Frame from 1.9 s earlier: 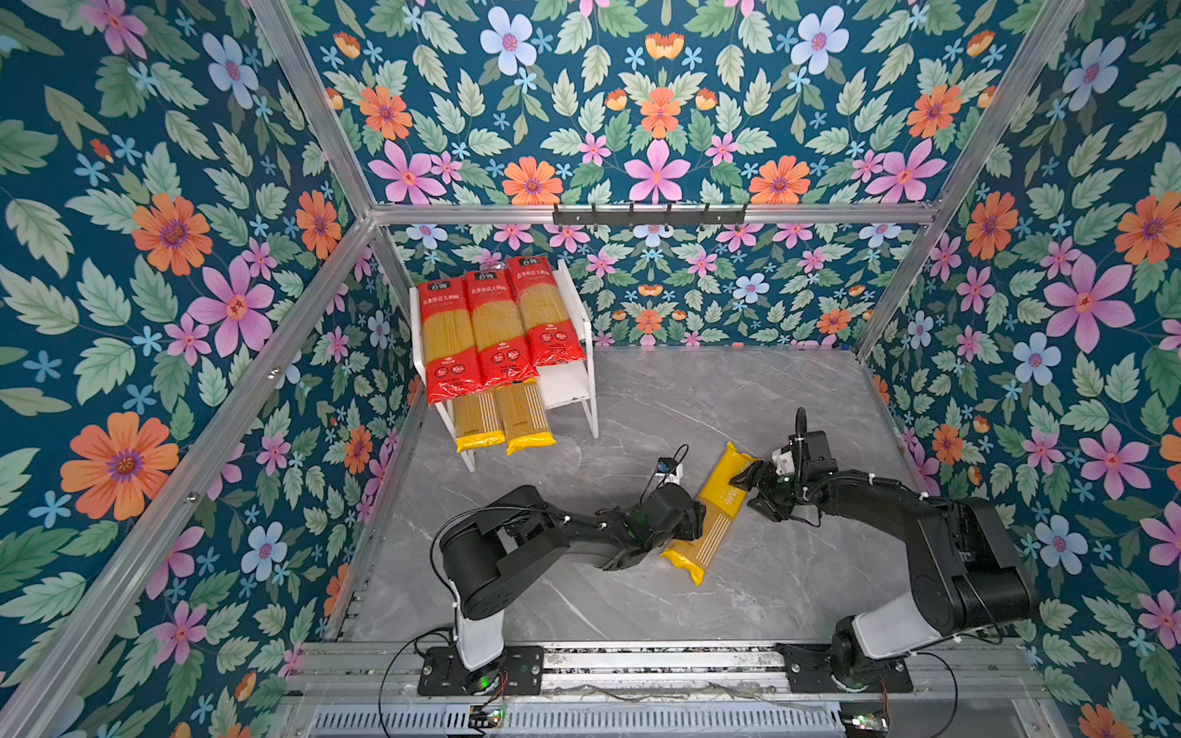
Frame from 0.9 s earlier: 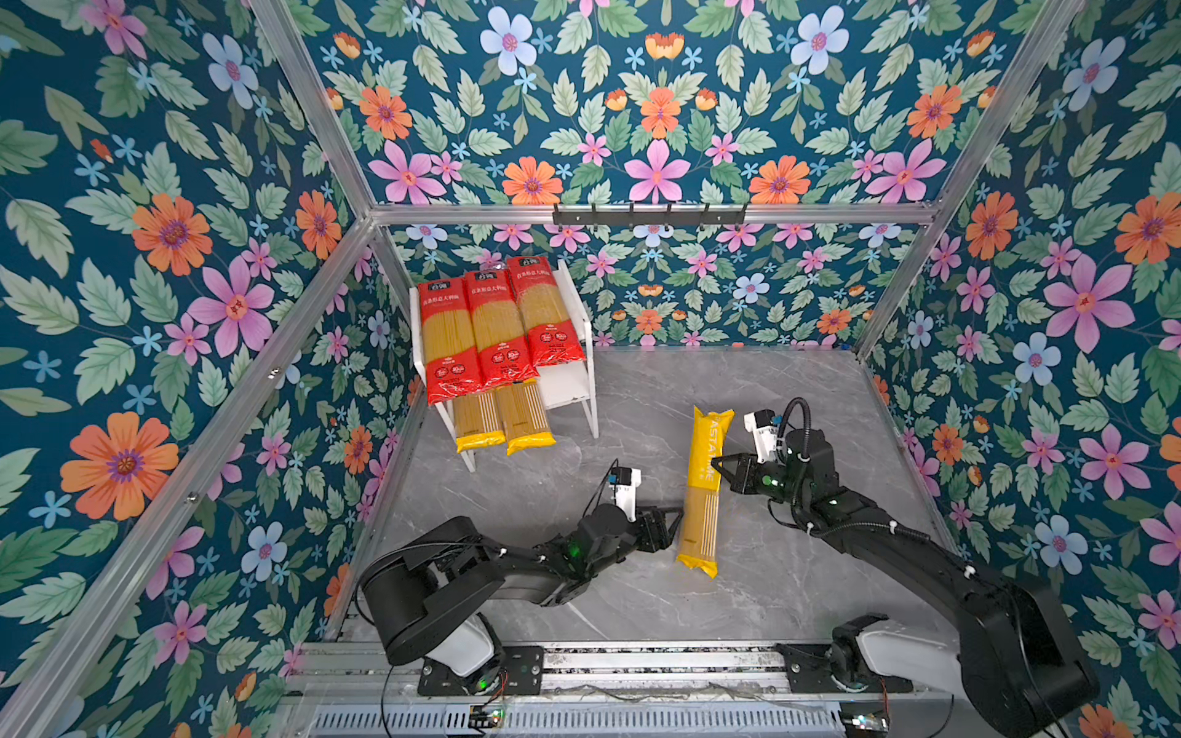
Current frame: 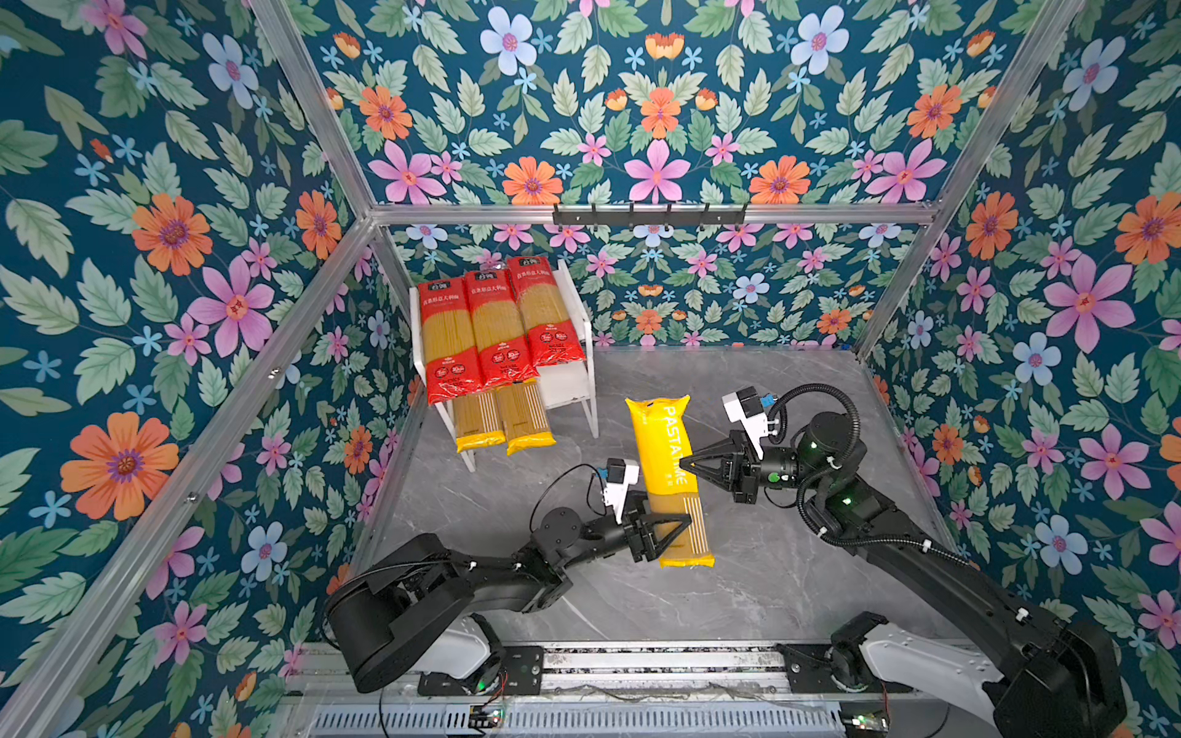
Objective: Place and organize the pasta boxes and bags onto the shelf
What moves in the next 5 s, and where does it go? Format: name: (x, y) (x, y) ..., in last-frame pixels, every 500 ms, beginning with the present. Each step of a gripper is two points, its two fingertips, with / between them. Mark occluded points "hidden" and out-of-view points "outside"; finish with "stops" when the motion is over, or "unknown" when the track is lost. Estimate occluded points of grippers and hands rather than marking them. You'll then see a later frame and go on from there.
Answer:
yellow spaghetti bag: (672, 482) (667, 483) (623, 477) (616, 474) (597, 466) (575, 457) (565, 405) (558, 372) stops
robot's left gripper: (677, 498)/(689, 516) (678, 504)/(681, 509) (633, 494)/(638, 495) (632, 485)/(636, 484) (629, 483)/(632, 481) (604, 477)/(611, 473) (590, 487)/(600, 483) (577, 508)/(591, 499) (568, 521)/(584, 511) (567, 514)/(585, 504) (524, 494)/(555, 490)
robot's right gripper: (681, 460)/(681, 460) (681, 464)/(681, 454) (680, 513)/(691, 510) (658, 526)/(670, 524) (649, 513)/(652, 513) (627, 497)/(628, 498) (598, 431)/(599, 434) (582, 413)/(583, 416) (570, 404)/(572, 408) (589, 420)/(601, 435) (743, 421)/(768, 428)

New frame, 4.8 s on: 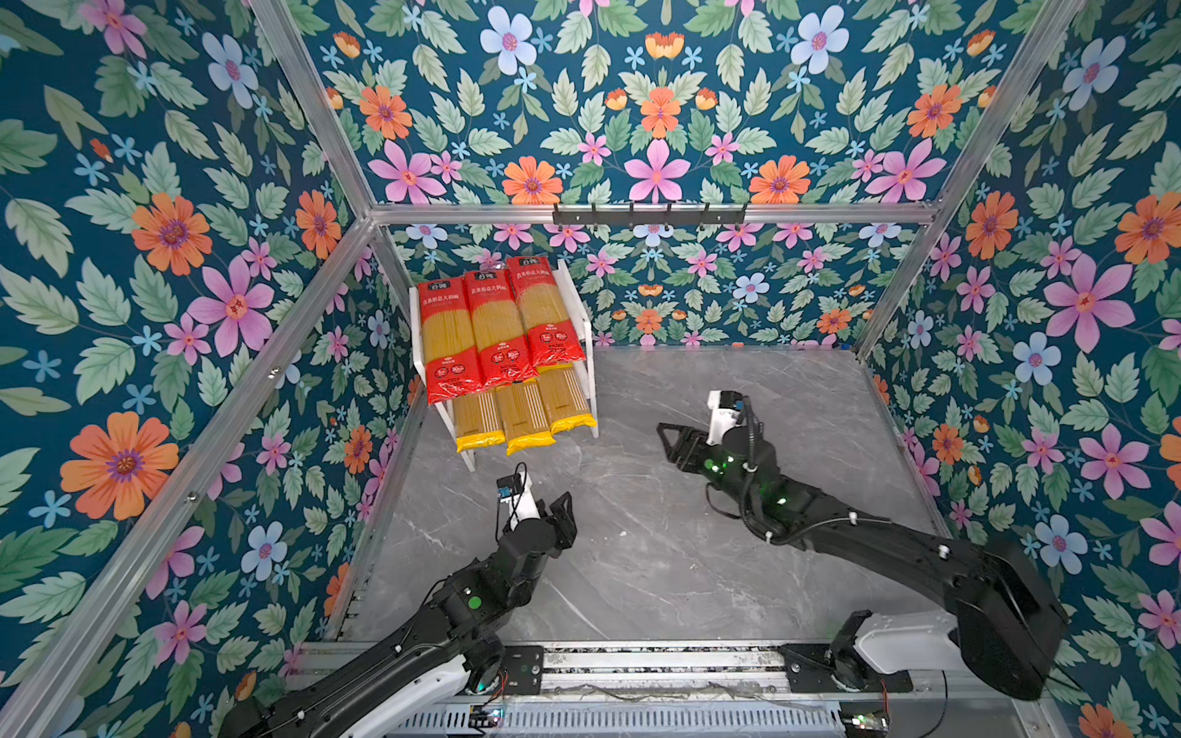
robot's left gripper: (546, 504)/(571, 498) (491, 484)/(527, 478) (446, 496)/(480, 483) (453, 470)/(489, 459) (459, 454)/(497, 444) stops
robot's right gripper: (660, 426)/(681, 431) (799, 437)/(832, 447) (829, 453)/(866, 467) (822, 460)/(855, 474) (806, 452)/(840, 461) (801, 449)/(839, 459) stops

